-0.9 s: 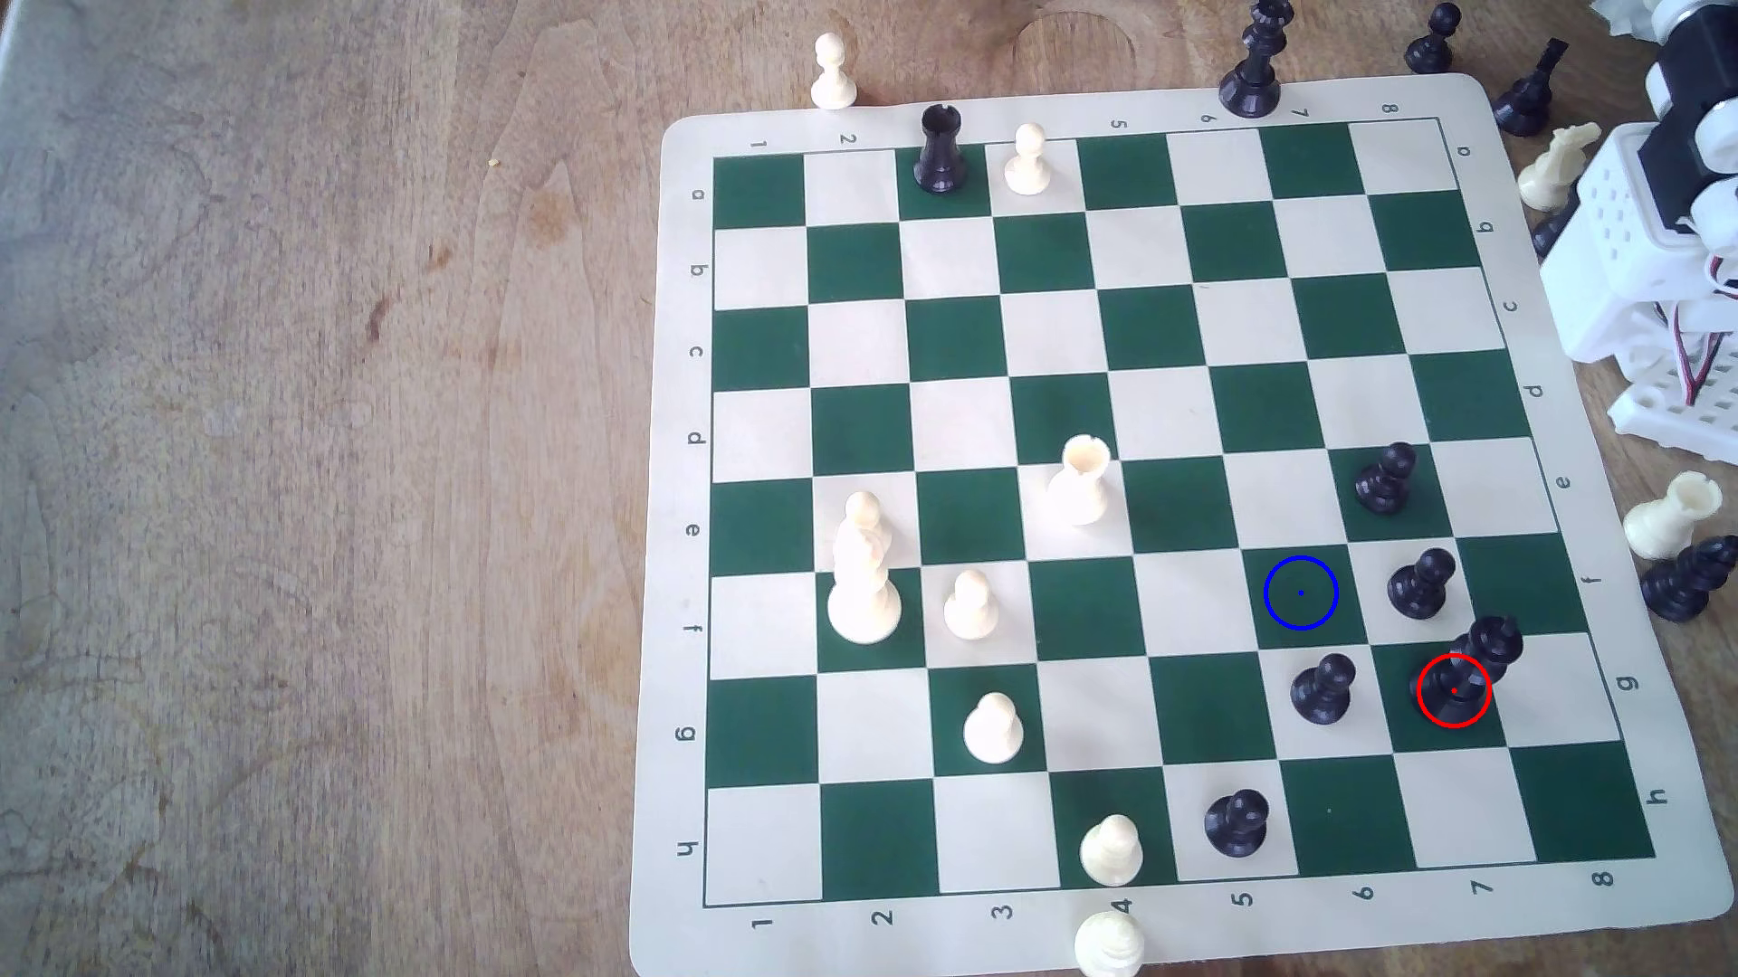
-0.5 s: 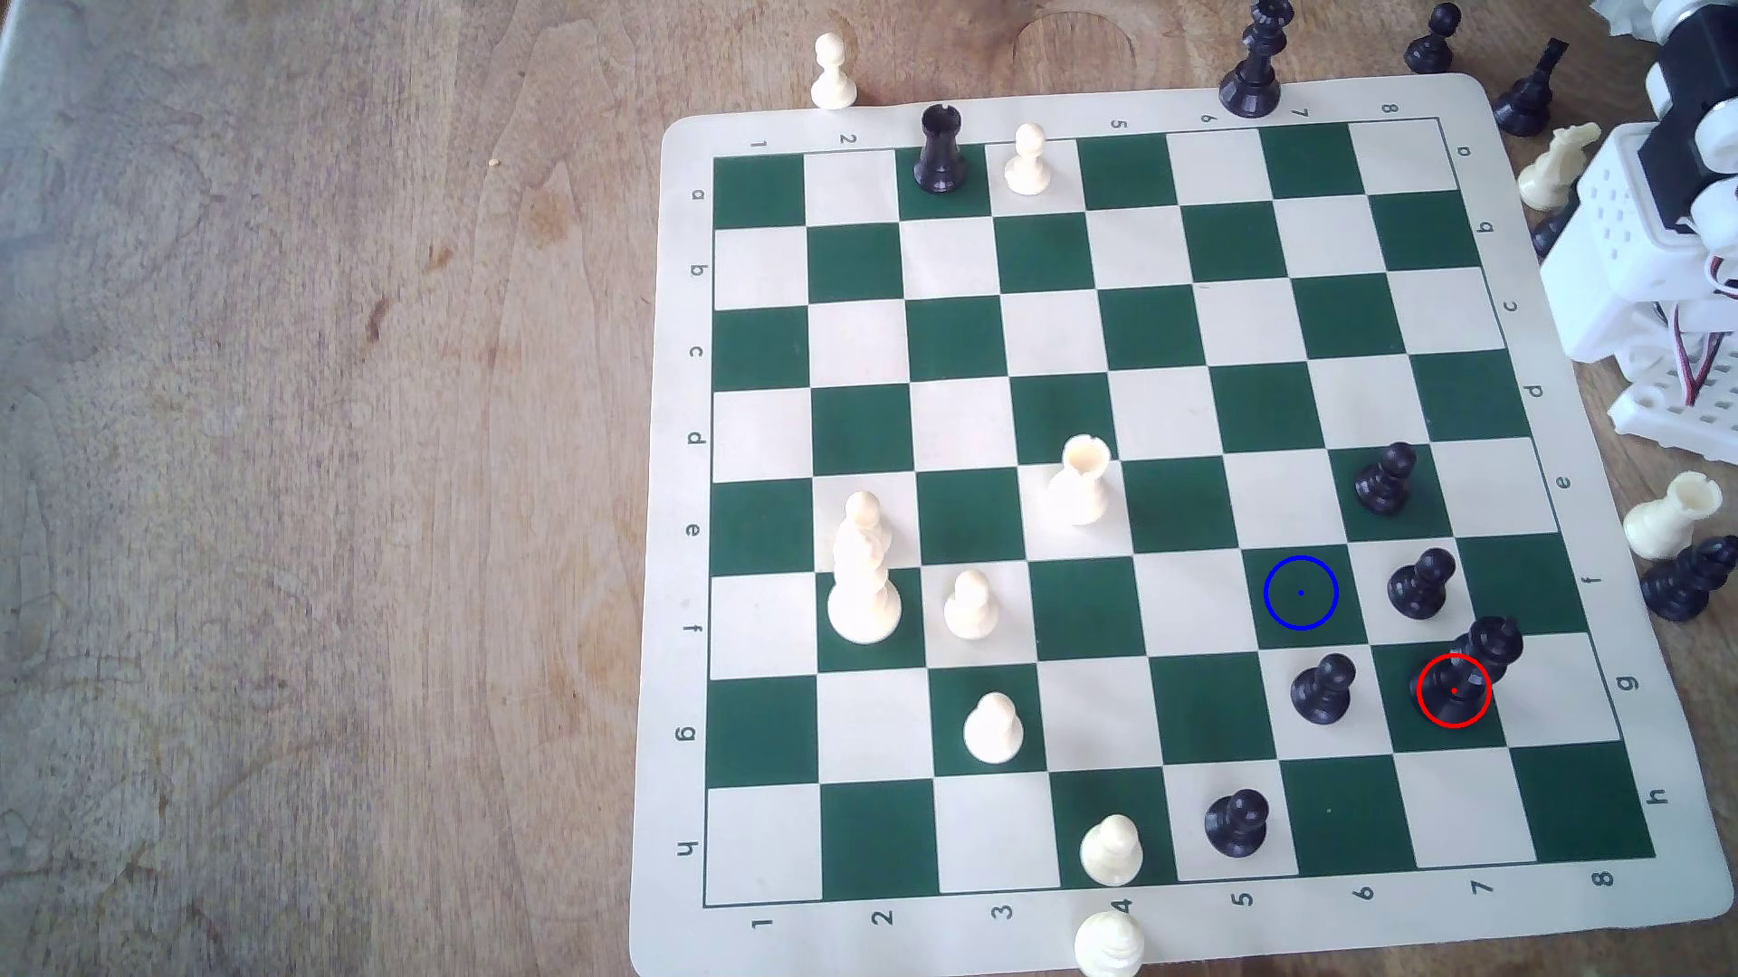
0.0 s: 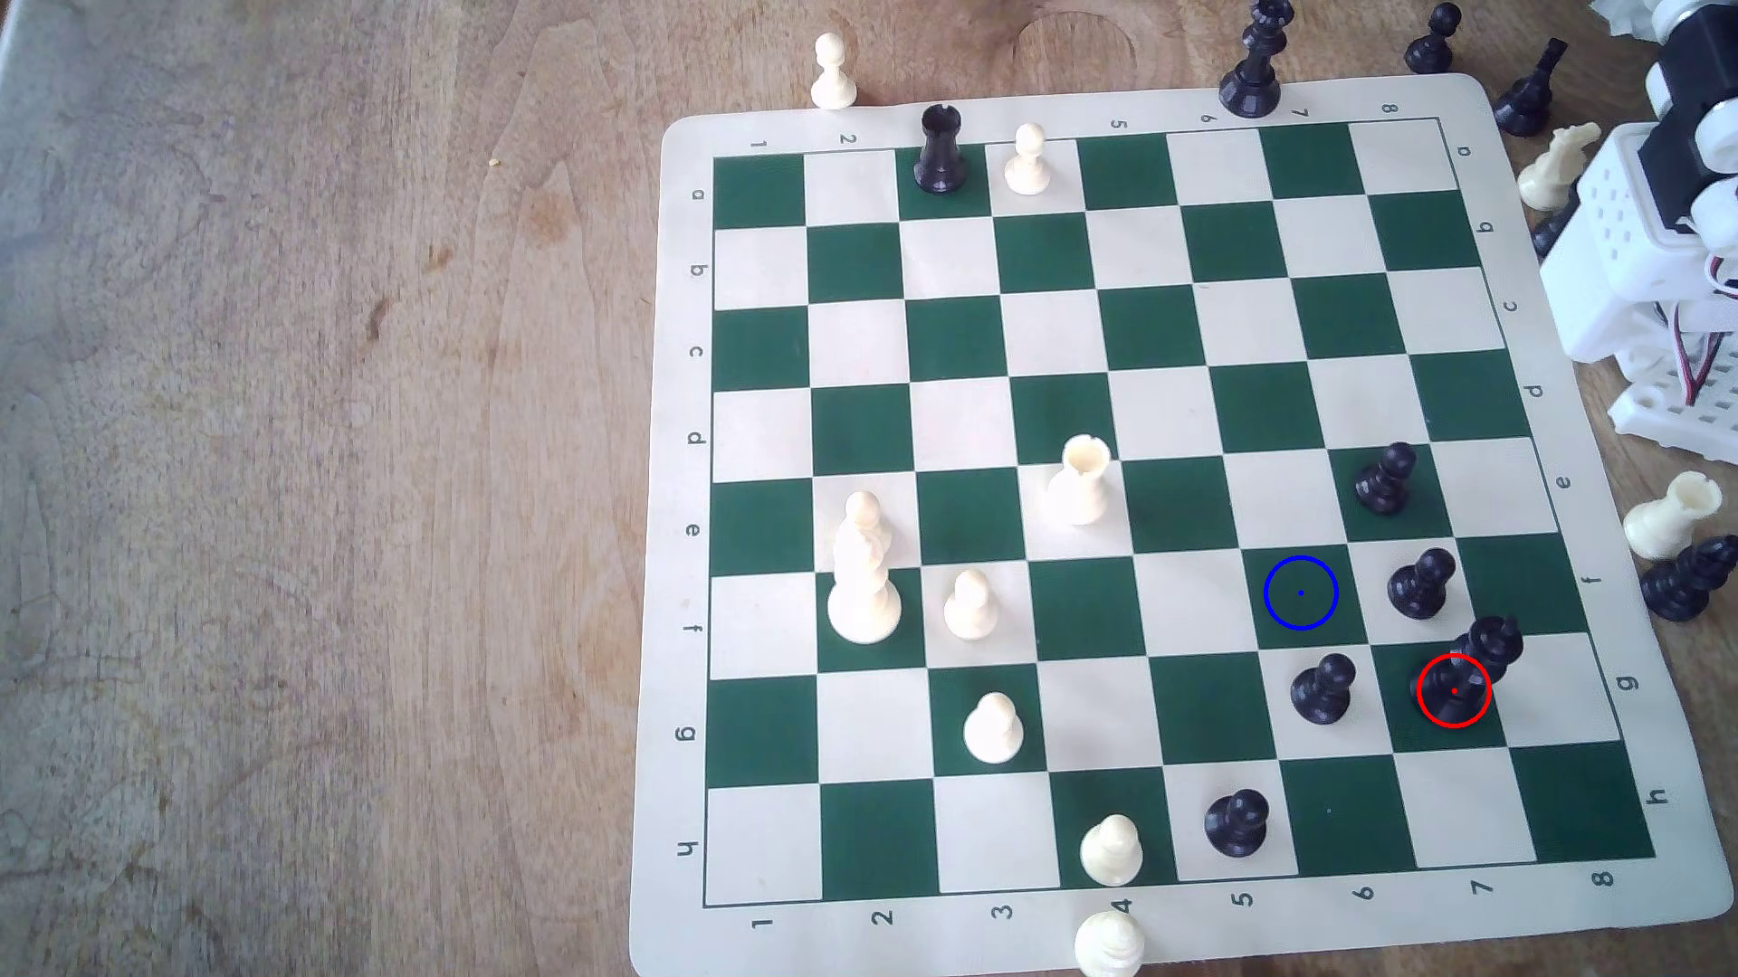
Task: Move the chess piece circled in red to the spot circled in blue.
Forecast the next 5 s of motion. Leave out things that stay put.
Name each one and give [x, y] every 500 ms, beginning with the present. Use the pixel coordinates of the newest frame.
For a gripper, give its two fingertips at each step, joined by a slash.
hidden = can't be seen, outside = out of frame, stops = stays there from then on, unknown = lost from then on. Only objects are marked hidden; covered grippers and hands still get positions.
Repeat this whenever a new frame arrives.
black chess king: [1469, 670] [1469, 670] [1469, 670] [1469, 670] [1469, 670] [1469, 670] [1469, 670] [1442, 651] [1447, 673] [1336, 567] [1329, 546]
gripper: outside outside [1372, 309]/[1363, 298] [1549, 586]/[1489, 548] [1509, 629]/[1439, 585] [1487, 649]/[1422, 606] [1475, 662]/[1417, 624] [1476, 658]/[1455, 644] [1481, 670]/[1459, 654] [1365, 570]/[1345, 551] [1350, 555]/[1332, 537]

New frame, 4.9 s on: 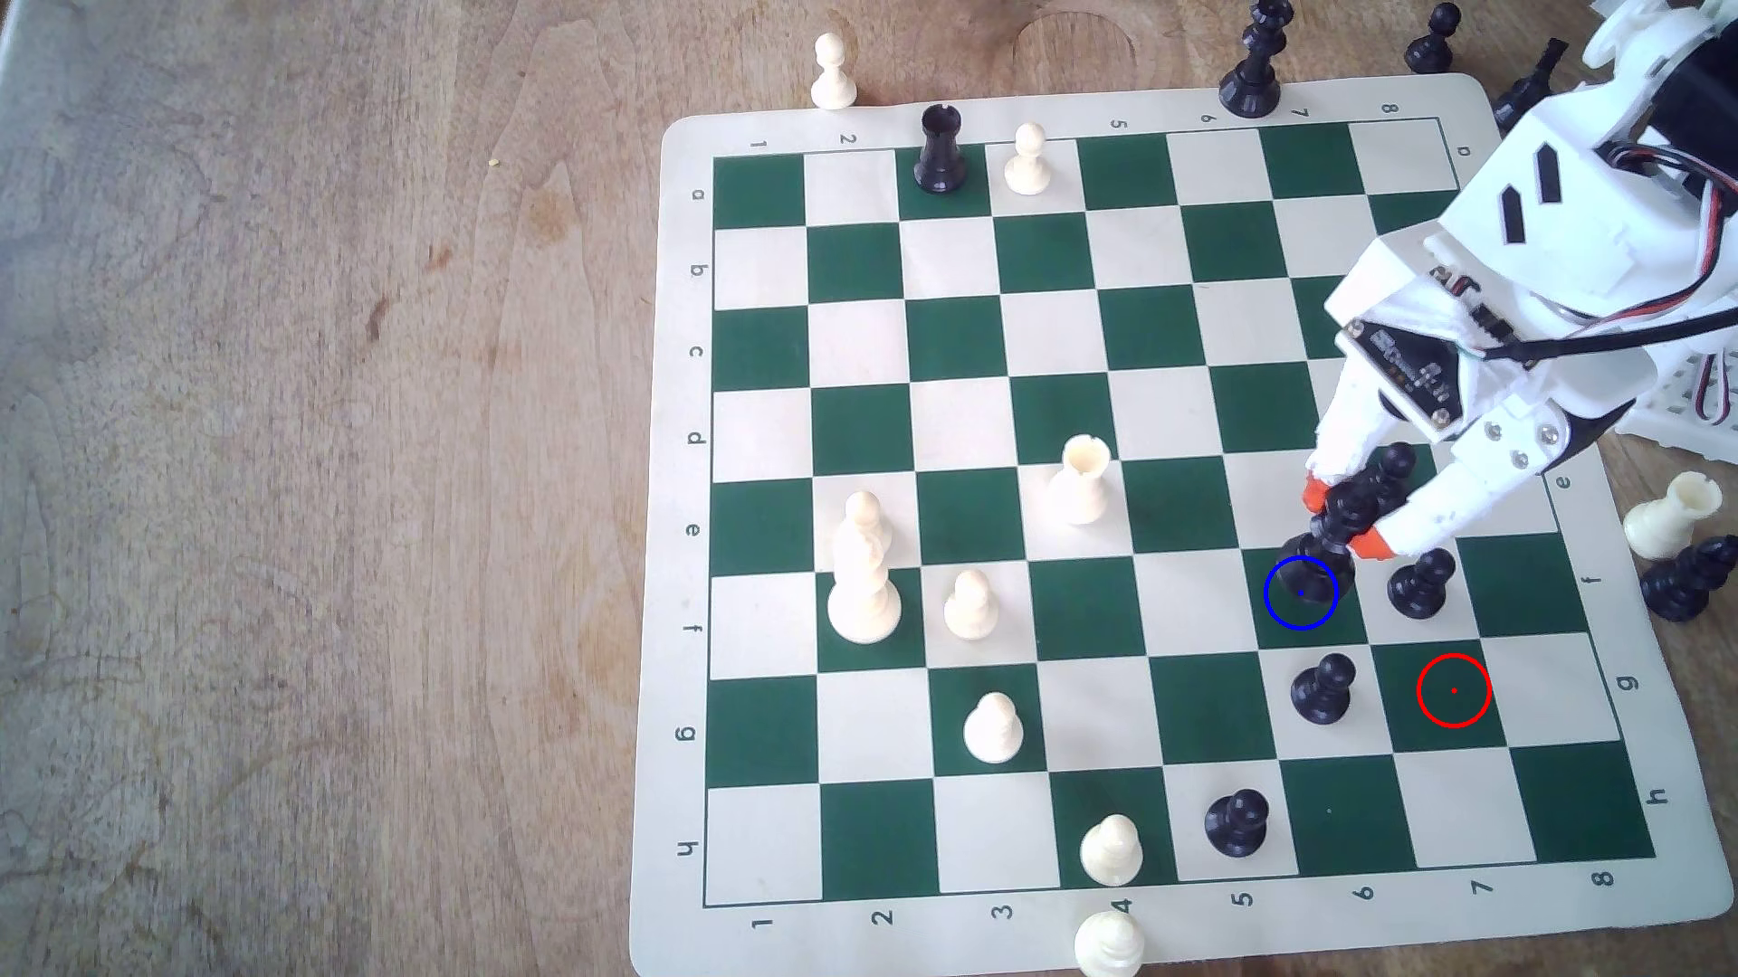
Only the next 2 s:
gripper: [1350, 551]/[1331, 533] [1343, 573]/[1325, 556] [1342, 576]/[1324, 559] [1328, 570]/[1311, 553] [1327, 572]/[1278, 522]

